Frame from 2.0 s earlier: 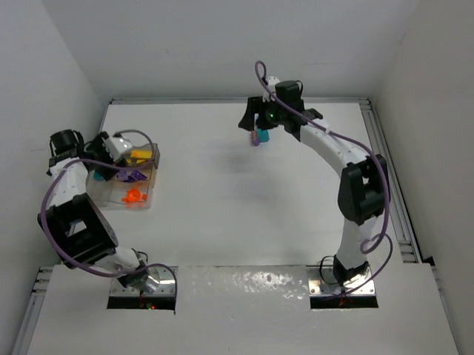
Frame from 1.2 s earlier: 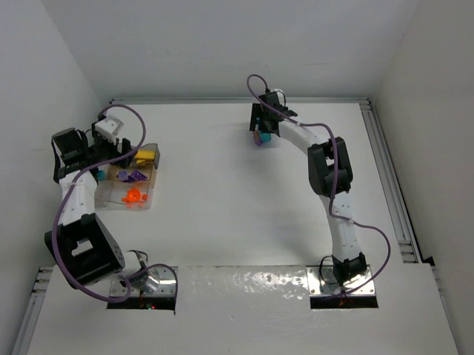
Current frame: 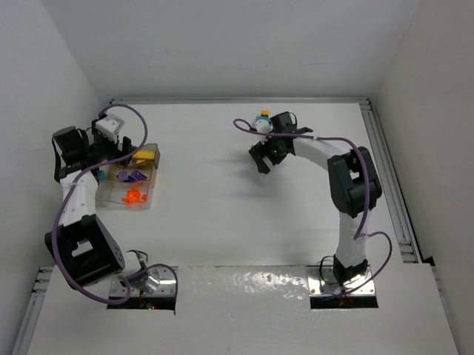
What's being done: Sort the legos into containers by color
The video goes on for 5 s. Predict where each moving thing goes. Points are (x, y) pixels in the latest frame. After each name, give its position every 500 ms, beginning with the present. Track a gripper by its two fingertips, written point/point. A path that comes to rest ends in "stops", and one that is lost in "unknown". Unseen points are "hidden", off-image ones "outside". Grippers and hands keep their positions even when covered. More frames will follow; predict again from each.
rounded teal lego: hidden hidden (253, 156) (233, 150) (209, 143) (208, 151) (205, 158) (205, 160) (231, 153) stops
small purple lego with tan end: hidden (256, 154) (249, 156) (225, 149) (200, 140) (200, 148) (196, 156) (196, 159) hidden (133, 175) hidden
robot's left gripper: (120, 137)/(136, 146) (122, 136)/(137, 147) (123, 136)/(138, 147) (159, 135)/(168, 157) (194, 143)/(195, 163) (195, 145)/(195, 163) (198, 153)/(198, 166) (197, 156)/(197, 163) (153, 146)/(155, 153) (130, 163)/(134, 167) (134, 162)/(143, 176)
robot's right gripper: (261, 169)/(276, 155) (264, 156)/(271, 138) (256, 156)/(257, 150) (241, 151)/(244, 146) (206, 144)/(209, 141) (206, 151)/(209, 148) (202, 158)/(205, 154) (203, 160)/(206, 157) (235, 150)/(239, 148) (231, 154)/(235, 152) (232, 156)/(236, 153)

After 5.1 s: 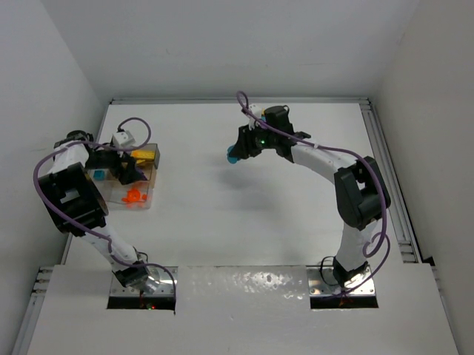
rounded teal lego: (233, 154) (228, 149) (218, 149) (214, 151) (213, 149) (214, 146) (181, 141) (129, 151) (96, 168) (96, 188) (96, 196)
robot's left gripper: (133, 161)/(143, 176) (147, 110)/(160, 135) (205, 148)/(206, 167) (208, 140)/(209, 160) (210, 145)/(210, 164) (211, 147)/(211, 154) (190, 144)/(193, 150) (96, 150)/(103, 151) (88, 174)/(94, 175) (84, 169)/(97, 171) (90, 139)/(104, 142)
robot's right gripper: (231, 153)/(235, 151) (226, 147)/(230, 145) (214, 152)/(215, 146) (209, 154)/(210, 147) (209, 152)/(210, 145) (210, 150)/(211, 143) (219, 155)/(227, 133) (230, 150)/(242, 132) (227, 146)/(239, 127) (226, 149)/(237, 130) (237, 111)/(247, 107)

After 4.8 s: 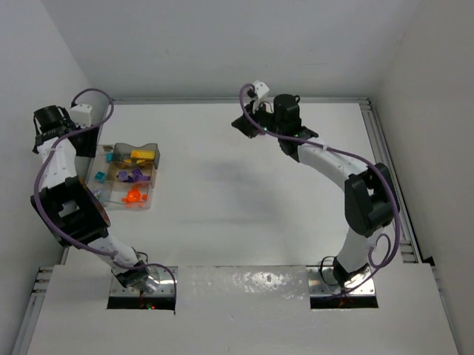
rounded purple lego: (263, 127) hidden hidden hidden hidden (214, 171) (213, 171) (212, 170) (214, 170) (225, 171) (210, 149)
long teal lego brick: hidden hidden hidden hidden hidden (206, 170) (205, 170) (205, 170) (202, 170) (182, 162) (157, 140)
small yellow lego brick: hidden hidden hidden hidden hidden (199, 169) (199, 167) (198, 166) (195, 167) (176, 159) hidden
robot's left gripper: (81, 148)/(94, 150) (112, 134)/(125, 138) (112, 134)/(125, 138) (114, 135)/(126, 138) (144, 139)/(156, 150) (184, 140)/(187, 163) (197, 160)/(197, 179) (199, 164)/(199, 176) (197, 165)/(197, 172) (176, 160)/(178, 167) (150, 142)/(155, 146)
robot's right gripper: (234, 122)/(234, 121) (254, 108)/(275, 109) (261, 124)/(273, 126) (262, 123)/(268, 124) (241, 142)/(246, 139) (214, 175)/(215, 168) (213, 178)/(213, 171) (211, 173)/(211, 166) (213, 173)/(214, 166) (227, 174)/(229, 167) (215, 154)/(218, 149)

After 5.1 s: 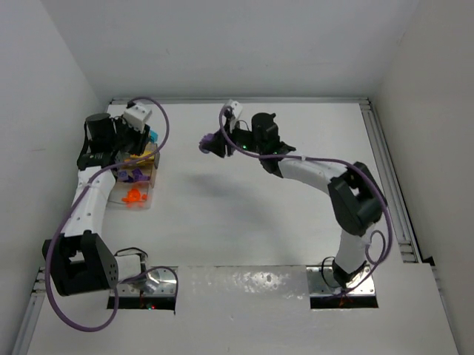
rounded purple lego: (207, 143) (203, 149) (234, 179) (202, 158) (164, 148) (142, 148) (136, 156) (135, 162) hidden (132, 174) (132, 174)
long teal lego brick: (152, 135) (157, 128) (173, 139) (173, 148) hidden hidden (79, 116) (79, 118) (79, 119) (81, 120) (144, 123)
small yellow lego brick: hidden (151, 129) (167, 139) (167, 148) hidden hidden hidden hidden hidden hidden (153, 127)
robot's left gripper: (140, 134)/(146, 138) (148, 127)/(154, 132) (166, 138)/(170, 144) (173, 163)/(176, 168) (87, 123)/(96, 123) (73, 121)/(82, 119) (77, 123)/(86, 122) (81, 128)/(90, 126) (80, 128)/(89, 127) (84, 129)/(93, 128) (141, 121)/(148, 126)
robot's right gripper: (204, 144)/(208, 139) (202, 147)/(206, 143) (233, 178)/(238, 174) (207, 135)/(211, 130) (163, 126)/(167, 123) (133, 151)/(138, 147) (134, 151)/(139, 148) (130, 162)/(135, 158) (129, 165)/(137, 159) (128, 164)/(140, 154) (199, 145)/(213, 130)

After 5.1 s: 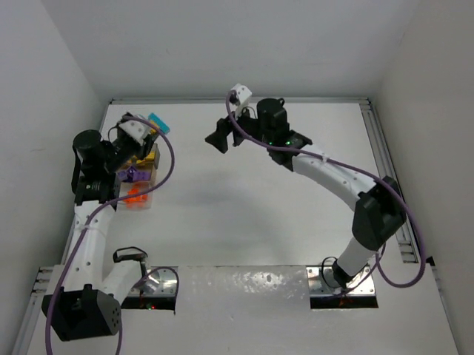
long teal lego brick: (159, 124) (185, 142) (187, 141) (185, 138) (200, 142) (218, 137) (220, 133) (224, 139) (226, 141) (226, 141) (219, 138)
small yellow lego brick: (153, 127) (177, 143) (177, 142) (176, 139) (167, 135) hidden hidden hidden hidden hidden (129, 158)
robot's left gripper: (150, 125)/(157, 130) (178, 141)/(180, 148) (179, 139)/(181, 147) (178, 137)/(181, 145) (169, 130)/(173, 137) (142, 143)/(148, 146) (118, 165)/(125, 167) (135, 140)/(139, 146) (138, 149)/(139, 155) (134, 146)/(137, 157) (143, 123)/(148, 138)
robot's right gripper: (206, 138)/(221, 123) (194, 133)/(204, 126) (185, 134)/(189, 133) (182, 132)/(183, 132) (193, 132)/(195, 132) (219, 127)/(222, 128) (217, 125)/(221, 125) (221, 133)/(225, 132) (224, 134)/(228, 133) (223, 134)/(227, 134) (218, 131)/(222, 130)

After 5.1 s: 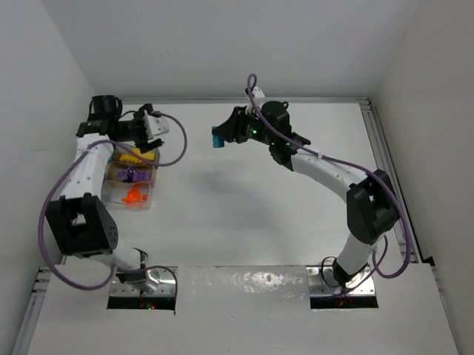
long teal lego brick: (218, 137) (204, 128) (203, 128) (192, 128) (133, 126) hidden hidden (96, 174) stops
robot's left gripper: (159, 122)/(164, 141) (191, 138)/(204, 151) (199, 131)/(207, 136) (197, 133)/(200, 135) (104, 143)/(109, 143) (87, 171)/(91, 172) (86, 165)/(101, 167) (145, 123)/(158, 133) (174, 161)/(188, 172) (168, 157)/(183, 167) (112, 81)/(144, 90)
robot's right gripper: (214, 129)/(219, 128) (205, 118)/(211, 119) (204, 119)/(210, 121) (201, 121)/(213, 124) (225, 116)/(247, 121) (221, 123)/(244, 124) (229, 128)/(253, 128) (312, 135)/(336, 145) (336, 147)/(361, 161) (338, 150)/(362, 166) (337, 147)/(361, 162)

